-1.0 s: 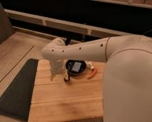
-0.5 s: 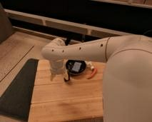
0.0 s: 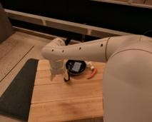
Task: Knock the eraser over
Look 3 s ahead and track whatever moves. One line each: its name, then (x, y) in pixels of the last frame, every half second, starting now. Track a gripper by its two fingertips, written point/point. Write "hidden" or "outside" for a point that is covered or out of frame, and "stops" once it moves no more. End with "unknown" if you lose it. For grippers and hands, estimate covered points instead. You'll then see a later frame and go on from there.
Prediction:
black eraser: (66, 76) (66, 76) (66, 76) (66, 76) (66, 76) (66, 75) (63, 73)
robot's right gripper: (52, 81)/(67, 79) (52, 81)/(67, 79) (52, 81)/(67, 79) (51, 84)/(66, 82) (52, 82)/(66, 79) (55, 81)/(68, 78) (62, 72)/(73, 69)

